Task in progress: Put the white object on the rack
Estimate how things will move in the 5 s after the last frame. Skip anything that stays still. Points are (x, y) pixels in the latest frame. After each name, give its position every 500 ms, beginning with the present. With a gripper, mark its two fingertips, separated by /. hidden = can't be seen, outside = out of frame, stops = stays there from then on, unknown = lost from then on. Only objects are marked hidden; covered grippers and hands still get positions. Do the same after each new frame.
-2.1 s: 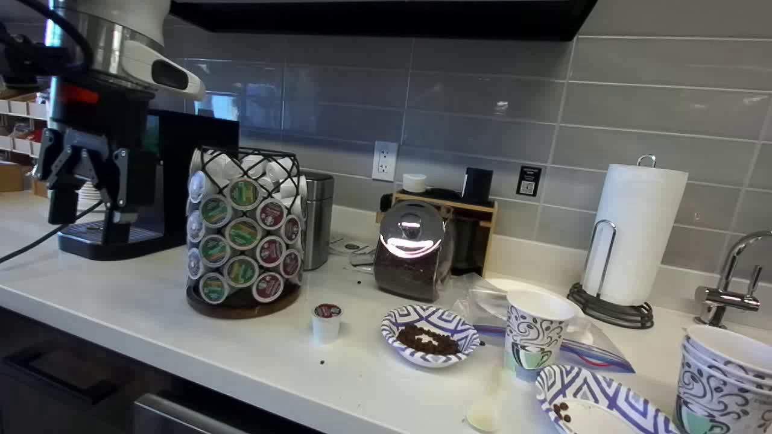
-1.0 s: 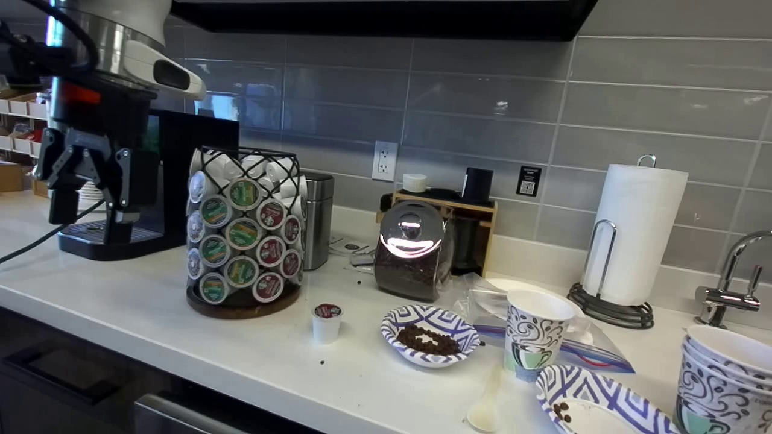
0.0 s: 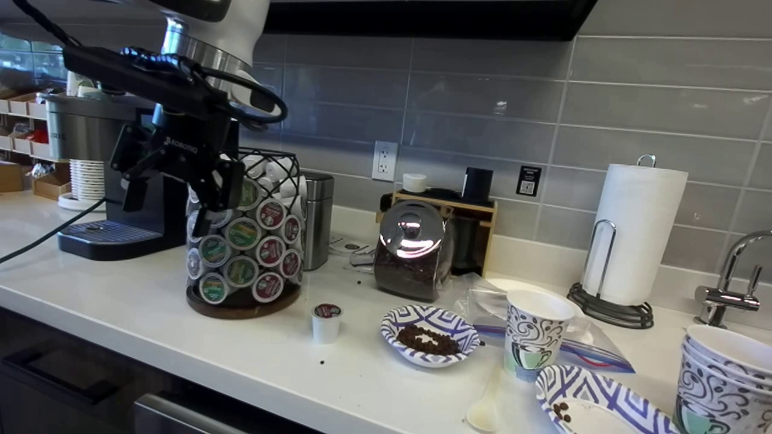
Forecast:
gripper: (199, 234)/(135, 212) (226, 238)/(163, 223) (293, 236)/(228, 236) (297, 241)/(232, 240) (348, 265)/(281, 247) (369, 298)/(305, 276) (363, 312)/(306, 292) (361, 314)/(305, 294) (355, 313)/(295, 299) (353, 309)/(296, 297) (352, 317)/(295, 307)

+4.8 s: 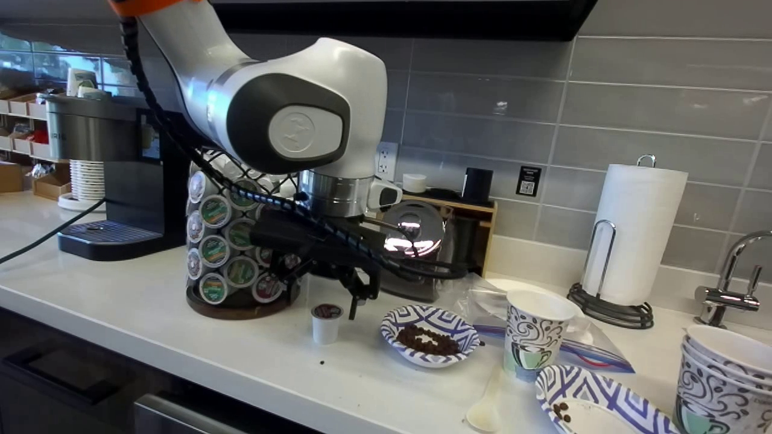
white coffee pod: (326, 322) (326, 322) (326, 322) (327, 324) (314, 321) (291, 295) (278, 249) (271, 211) (265, 187) (266, 178) (266, 175)
gripper: (350, 314)/(292, 303) (353, 317)/(298, 306) (350, 319)/(304, 308) (343, 321)/(313, 314) (331, 325)/(301, 314) (303, 302)/(274, 280) (294, 262)/(272, 233) (282, 221)/(263, 189) (278, 200)/(259, 170) (278, 187)/(258, 157) (280, 187)/(260, 157)

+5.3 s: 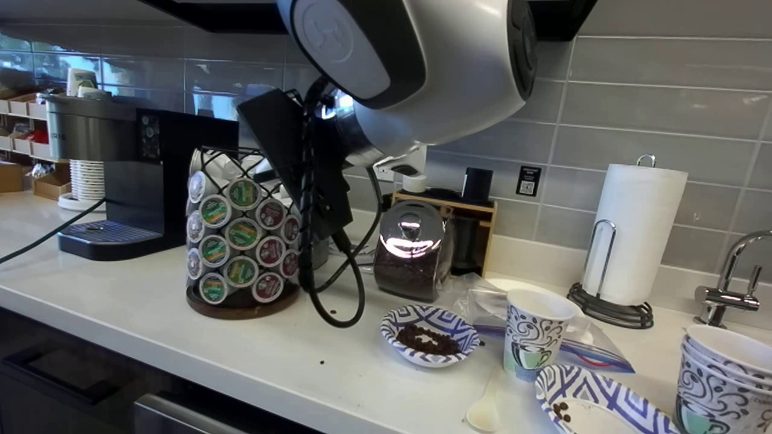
gripper: (285, 181)/(267, 151) (291, 180)/(275, 150) (289, 185)/(277, 155) (284, 184)/(274, 154) (284, 187)/(278, 157) (279, 188)/(275, 157) stops

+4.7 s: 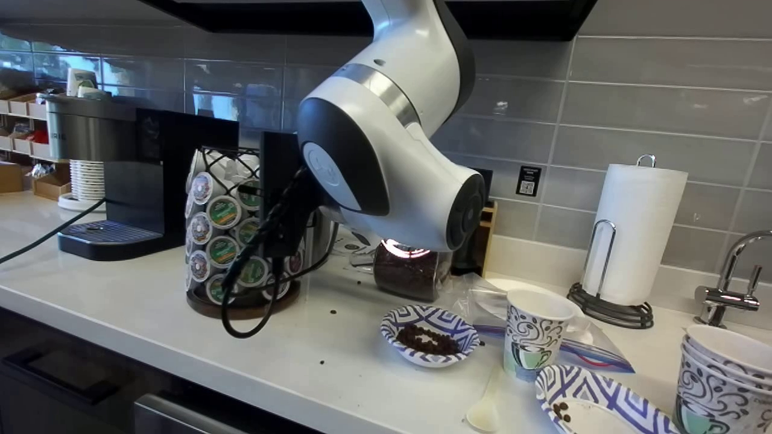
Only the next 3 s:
gripper: (273, 189)/(273, 159) (274, 192)/(275, 154) (278, 192)/(279, 149) (285, 197)/(285, 143) (284, 218)/(270, 161) (284, 207)/(251, 153) (273, 188)/(224, 142)

